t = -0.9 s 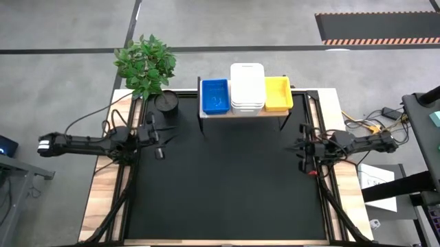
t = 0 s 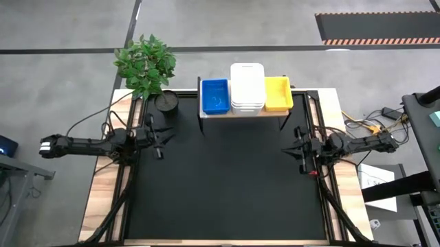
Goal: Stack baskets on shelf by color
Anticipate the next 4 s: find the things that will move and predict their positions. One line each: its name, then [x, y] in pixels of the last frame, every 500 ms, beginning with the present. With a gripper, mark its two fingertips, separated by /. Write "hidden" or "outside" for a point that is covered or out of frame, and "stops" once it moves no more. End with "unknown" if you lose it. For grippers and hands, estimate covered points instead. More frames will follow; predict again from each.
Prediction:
left gripper: [175, 134]/[174, 127] [178, 136]/[176, 129] [180, 137]/[179, 130] [182, 140]/[181, 133] [185, 145]/[185, 138] [186, 149]/[186, 142] [186, 152]/[186, 145] [181, 157]/[182, 150] [181, 158]/[182, 152]

